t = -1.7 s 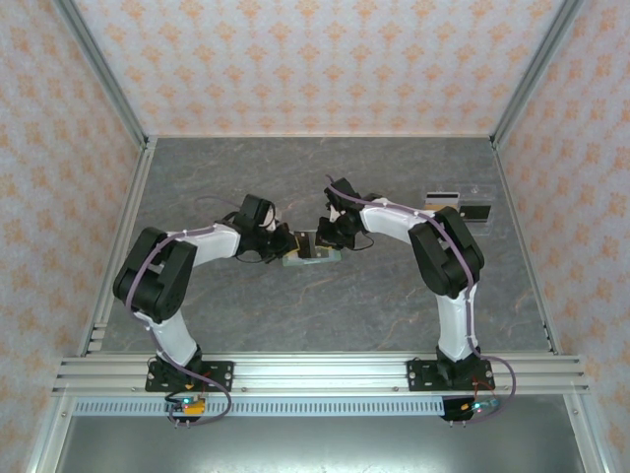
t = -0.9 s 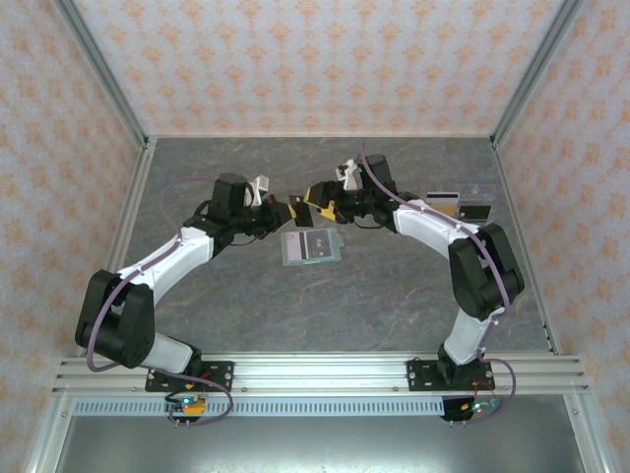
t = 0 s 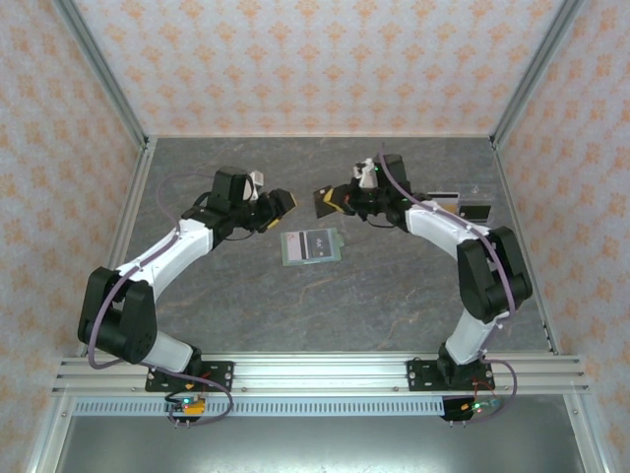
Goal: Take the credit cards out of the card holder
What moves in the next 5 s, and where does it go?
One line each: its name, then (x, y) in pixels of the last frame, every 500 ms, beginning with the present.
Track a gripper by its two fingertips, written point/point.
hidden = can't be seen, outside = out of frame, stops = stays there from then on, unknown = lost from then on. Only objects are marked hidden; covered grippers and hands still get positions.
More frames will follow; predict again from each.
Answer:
black credit card: (324, 201) (420, 198) hidden hidden hidden hidden hidden hidden (471, 204) stops
robot's left gripper: (282, 216)/(295, 205) (242, 230)/(272, 216) (224, 227)/(254, 213) (223, 230)/(253, 216) (223, 230)/(253, 216) (224, 230)/(253, 216) (226, 231)/(255, 216) (230, 234)/(258, 219) (252, 240)/(279, 226) (266, 246)/(286, 235) (280, 246)/(288, 241)
robot's right gripper: (326, 200)/(326, 200) (426, 199)/(426, 199) (474, 198)/(474, 199) (479, 202)/(479, 202) (480, 207)/(480, 208) (476, 209)/(476, 212) (475, 197)/(479, 209) (450, 192)/(459, 207) (335, 213)/(351, 219) (308, 242)/(315, 244) (304, 240)/(309, 241)

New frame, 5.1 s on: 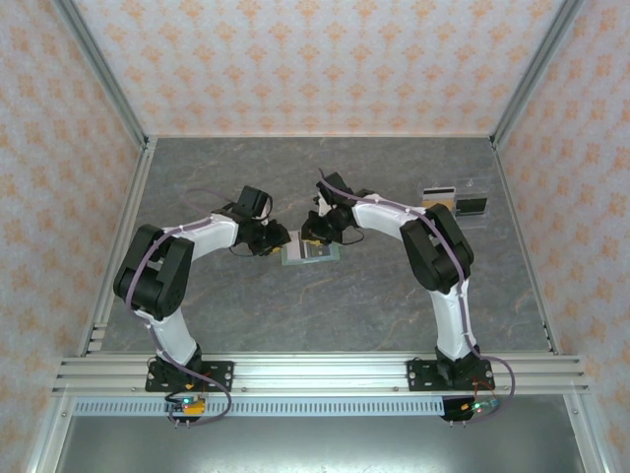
pale pink credit card: (296, 244) (297, 243) (298, 243) (299, 242) (303, 240) (303, 241) (302, 241) (305, 241) (312, 238) (327, 227) (382, 210)
robot's left gripper: (282, 246)/(288, 242) (285, 245)/(287, 244) (286, 244)/(286, 244) (285, 245)/(285, 245) (286, 244)/(286, 244) (292, 242)/(292, 242) (292, 243)/(292, 243) (292, 243)/(293, 243) (291, 243)/(292, 242) (283, 245)/(294, 238) (243, 223)/(272, 211)
robot's right gripper: (304, 240)/(308, 241) (304, 241)/(307, 242) (305, 238)/(305, 238) (310, 238)/(310, 238) (314, 236)/(314, 236) (313, 237)/(313, 237) (309, 237)/(313, 239) (307, 237)/(311, 239) (312, 237)/(312, 237) (332, 226)/(332, 226) (394, 203)/(394, 203)

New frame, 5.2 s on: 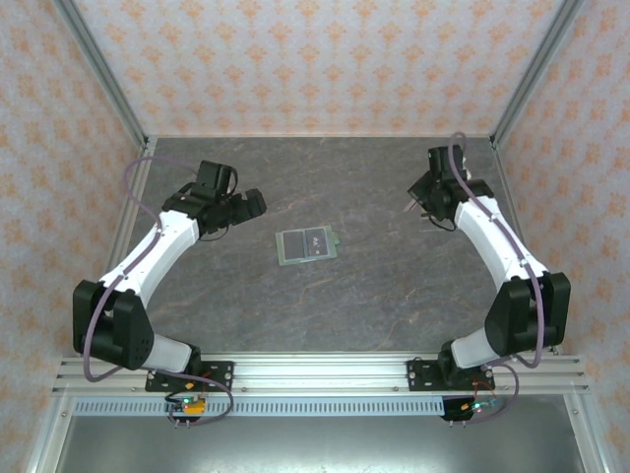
pale pink credit card: (412, 203) (432, 191) (437, 192) (437, 193) (437, 193) (437, 193) (437, 193) hidden (437, 193) stops
robot's left gripper: (225, 219)/(258, 206) (212, 220)/(245, 208) (209, 220)/(243, 210) (209, 222)/(243, 211) (209, 223)/(243, 212) (209, 223)/(243, 212) (209, 223)/(243, 212) (220, 232)/(251, 219) (255, 237)/(285, 226) (271, 246)/(292, 237) (279, 247)/(291, 242)
robot's right gripper: (423, 196)/(423, 196) (441, 192)/(441, 192) (445, 186)/(445, 186) (443, 190)/(443, 190) (444, 192)/(444, 193) (443, 187)/(444, 193) (441, 177)/(445, 191) (398, 190)/(417, 207) (327, 227)/(345, 233) (318, 244)/(330, 247) (317, 244)/(328, 247)

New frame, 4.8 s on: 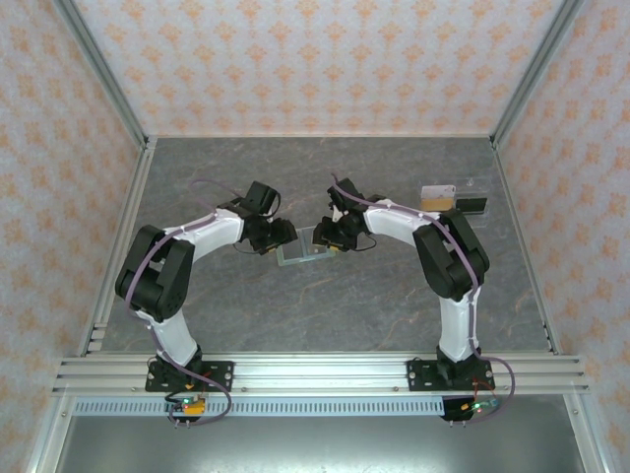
black VIP credit card: (315, 241) (314, 241) (315, 241) (311, 241) (303, 241) (294, 244) stops
robot's left gripper: (277, 246)/(292, 239) (281, 248)/(289, 244) (282, 247)/(289, 244) (282, 247)/(289, 244) (282, 247)/(288, 244) (270, 244)/(277, 241) (269, 239)/(276, 236) (281, 242)/(284, 240) stops
robot's right gripper: (317, 243)/(328, 246) (315, 244)/(326, 247) (312, 245)/(322, 247) (316, 242)/(325, 244) (303, 236)/(310, 238) (293, 240)/(302, 244) (292, 238)/(303, 242) (299, 236)/(306, 239) (301, 239)/(306, 241) stops

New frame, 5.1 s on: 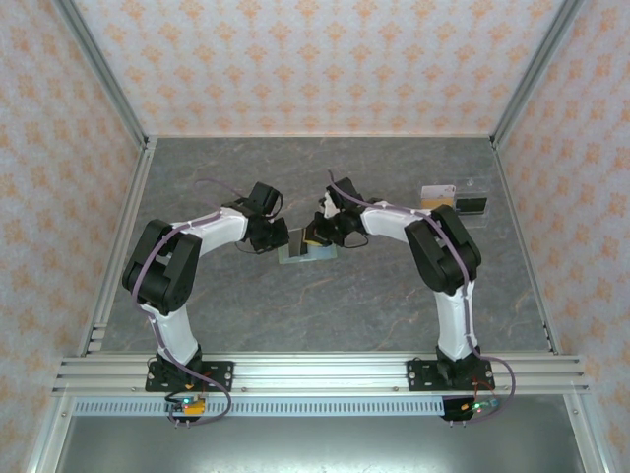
black VIP credit card: (297, 242) (317, 239) (352, 219) hidden hidden (471, 200) (470, 201) (467, 199) (464, 196) stops
clear acrylic card stand: (455, 204) (455, 204) (455, 204) (455, 204) (455, 204) (455, 204) (452, 203) (448, 200) stops
robot's left gripper: (282, 243)/(284, 243) (276, 239)/(285, 236) (250, 229)/(274, 220) (238, 228)/(270, 215) (244, 210)/(276, 197) (245, 209)/(278, 196) (247, 211)/(279, 198) (250, 211)/(281, 198) (253, 211)/(285, 199) stops
robot's right gripper: (306, 240)/(307, 241) (323, 237)/(323, 237) (359, 215)/(359, 215) (451, 199)/(451, 199) (474, 209)/(474, 209) (484, 199)/(484, 199) (480, 206)/(480, 206) (470, 198)/(470, 198) (467, 198)/(467, 198) (469, 196)/(469, 196) (472, 191)/(472, 191)

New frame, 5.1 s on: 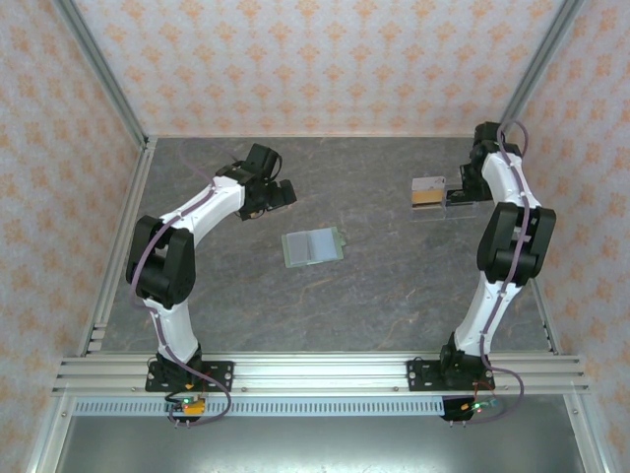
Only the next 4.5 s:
pale pink credit card: (428, 185) (428, 185) (428, 185) (428, 185) (428, 185) (430, 183) (434, 186) (436, 197) (435, 204) (433, 209)
clear acrylic card stand: (445, 196) (445, 196) (445, 196) (445, 196) (445, 196) (447, 194) (450, 196) (454, 205) (453, 212) (451, 217)
robot's left gripper: (255, 210)/(287, 199) (256, 211)/(287, 199) (256, 211)/(288, 199) (254, 218)/(286, 207) (254, 218)/(285, 207) (255, 218)/(286, 207) (255, 218)/(286, 206) (255, 218)/(286, 207) (254, 222)/(286, 211) (256, 225)/(287, 213)
robot's right gripper: (471, 192)/(471, 192) (465, 189)/(467, 197) (460, 175)/(464, 185) (454, 192)/(463, 208) (438, 210)/(448, 226) (442, 205)/(449, 217) (446, 211)/(451, 218) (450, 224)/(452, 227) (447, 238)/(448, 240) (444, 225)/(453, 238)

